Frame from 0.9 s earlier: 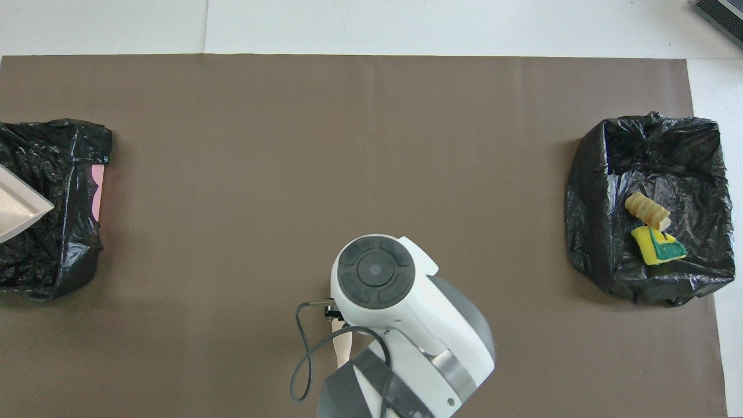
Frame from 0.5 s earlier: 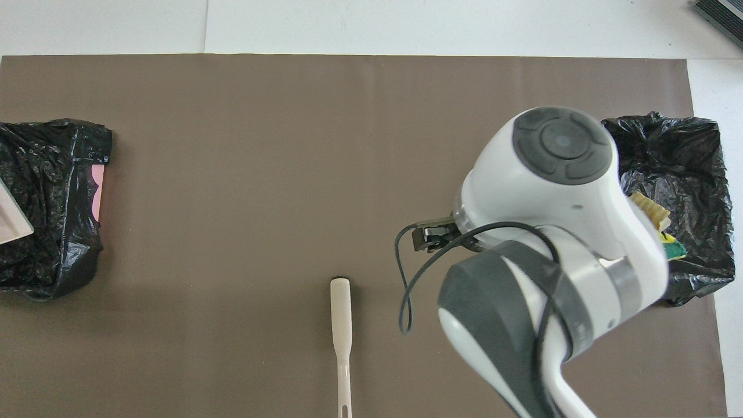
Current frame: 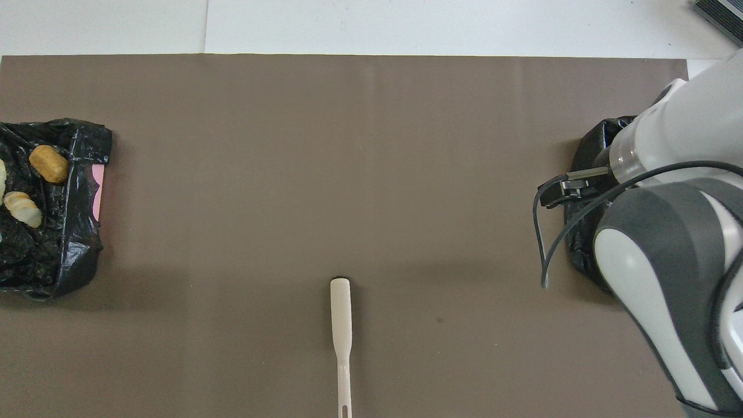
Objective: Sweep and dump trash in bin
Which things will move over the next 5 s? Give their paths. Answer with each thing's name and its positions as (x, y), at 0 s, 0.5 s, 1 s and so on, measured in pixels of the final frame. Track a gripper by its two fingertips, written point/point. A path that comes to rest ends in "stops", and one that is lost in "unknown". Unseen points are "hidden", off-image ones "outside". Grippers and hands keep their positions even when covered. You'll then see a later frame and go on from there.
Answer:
beige dustpan: hidden hidden hidden (28, 154) (101, 149) (212, 135) (298, 135) (342, 151) (365, 166) stops
pale bread piece: (22, 209) (33, 183) hidden hidden (37, 172) hidden (37, 172) (37, 172) (37, 172) (37, 172) hidden
yellowish bread chunk: (0, 180) (28, 197) hidden (39, 204) (39, 204) hidden (39, 204) (39, 204) (39, 204) (39, 204) hidden
robot's left gripper: outside outside outside outside (14, 226)/outside (188, 213)/(170, 207) (290, 217)/(273, 214) (344, 226)/(329, 223) (354, 236)/(341, 233) (364, 233)/(333, 229) (307, 210)/(260, 211)
robot's right gripper: (612, 193)/(553, 200) (710, 189)/(647, 196) outside/(692, 202) outside/(693, 203) outside/(684, 210) (740, 221)/(672, 218) stops

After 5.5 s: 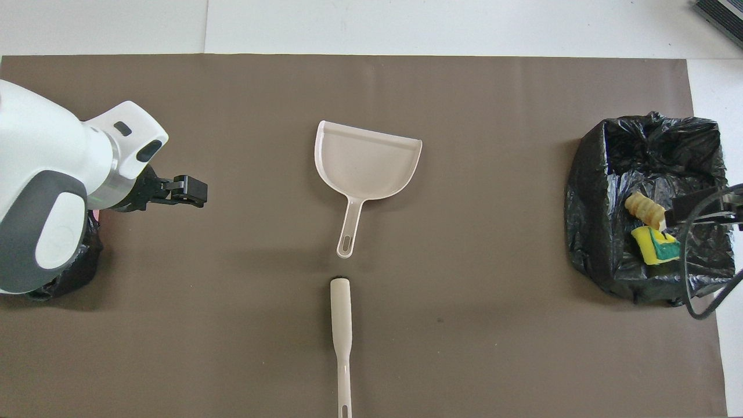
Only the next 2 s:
robot's left gripper: (199, 200)/(146, 203) (114, 206)/(53, 206) (74, 214)/(1, 211) (69, 206)/outside (68, 204)/outside

